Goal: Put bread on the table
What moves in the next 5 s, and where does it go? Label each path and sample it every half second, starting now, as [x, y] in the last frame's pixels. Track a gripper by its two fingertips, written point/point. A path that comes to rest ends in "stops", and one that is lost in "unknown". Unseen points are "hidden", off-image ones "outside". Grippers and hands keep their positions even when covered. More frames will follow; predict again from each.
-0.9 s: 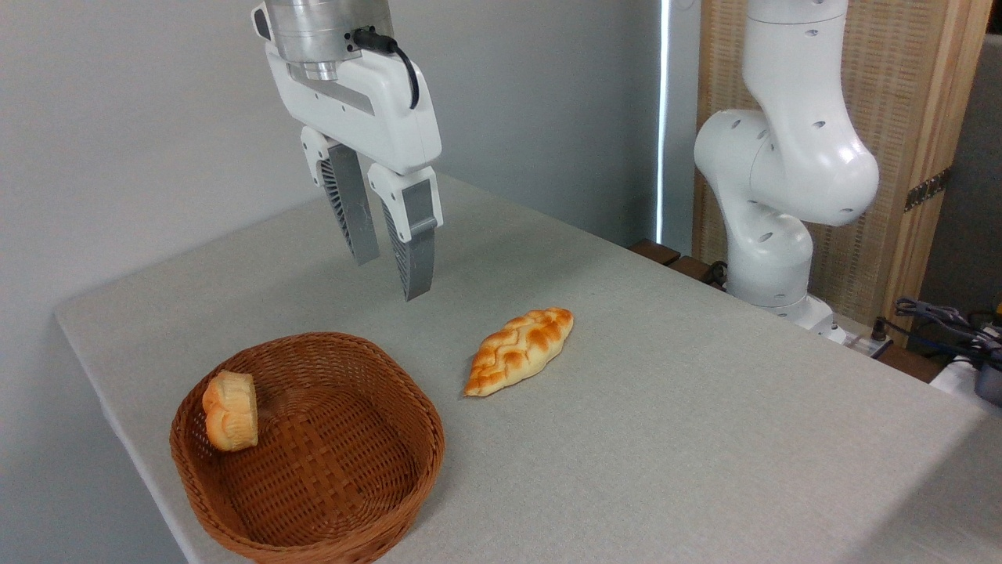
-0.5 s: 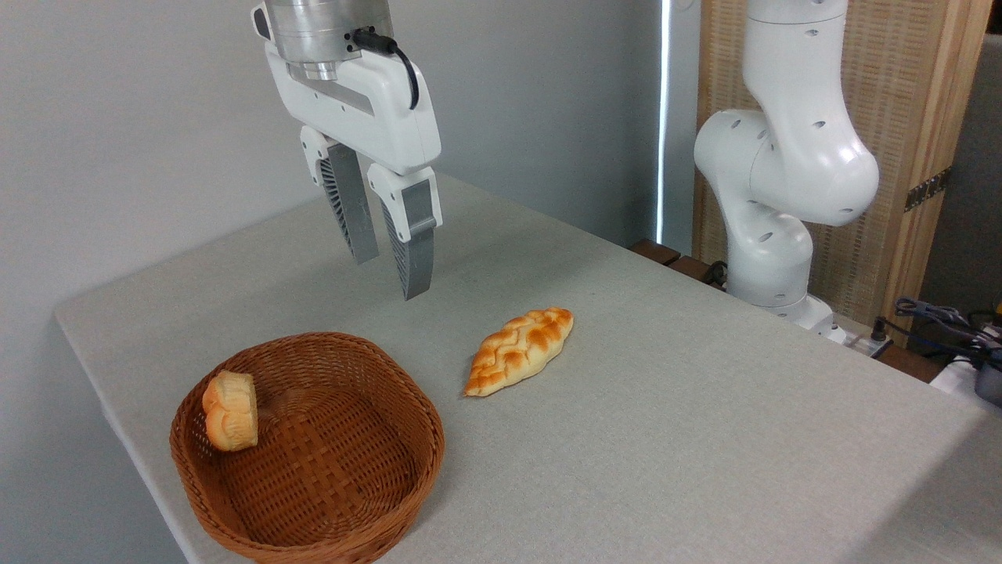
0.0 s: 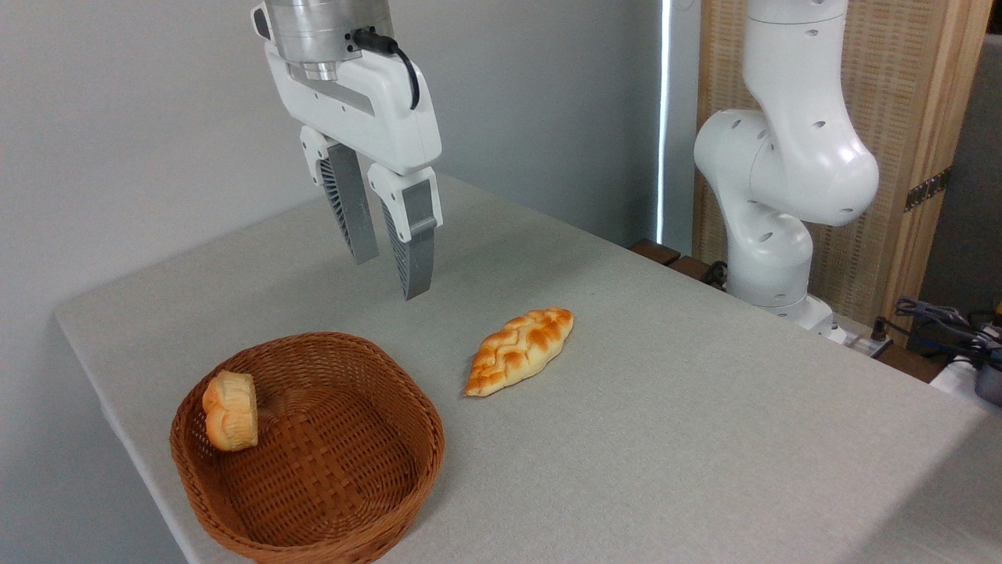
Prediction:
small round bread roll: [230, 410] [230, 410] [230, 410] [230, 410] [230, 410] [230, 410] [232, 410] [235, 410] [243, 406] [252, 401] [275, 380]
robot gripper: [365, 262]/[416, 296] [328, 275]/[380, 309] [273, 302]/[317, 340] [210, 338]/[250, 384] [200, 378]/[229, 421] [191, 390]/[218, 436] [201, 387]/[228, 431] [212, 386]/[237, 426] [222, 391]/[241, 417] [233, 389]/[246, 408] [258, 368]/[269, 384]

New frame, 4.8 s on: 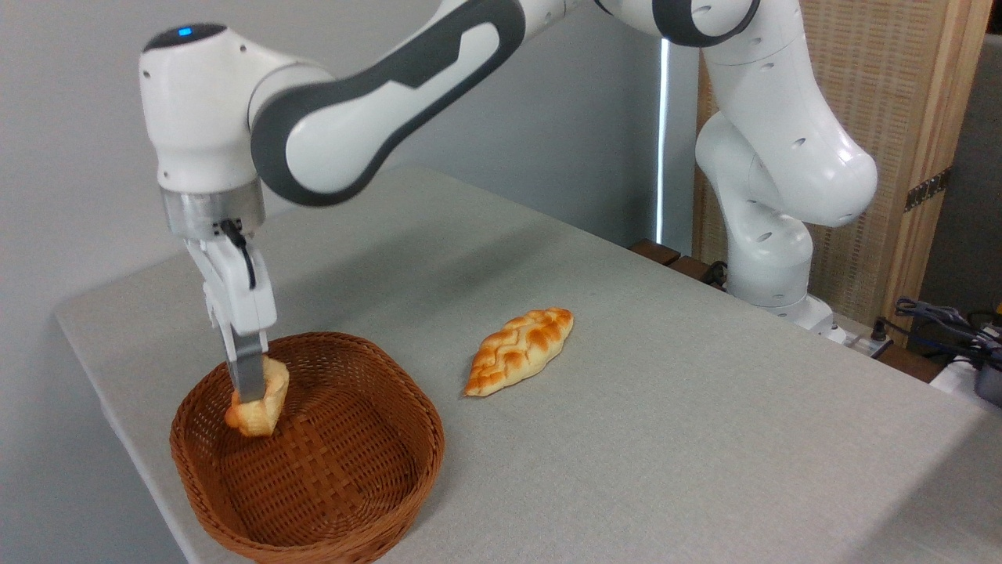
small round bread roll: [258, 396] [301, 356] [344, 315] [387, 274] [393, 280] [400, 286] [385, 300] [374, 304] stops
robot gripper: [240, 384]/[252, 401] [284, 343]/[295, 359] [329, 302]/[339, 316] [374, 262]/[382, 274] [381, 267]/[389, 281] [387, 273]/[396, 287] [383, 268]/[400, 296] [365, 246]/[392, 280] [343, 221]/[382, 257] [348, 231]/[389, 267] [354, 241]/[396, 276]

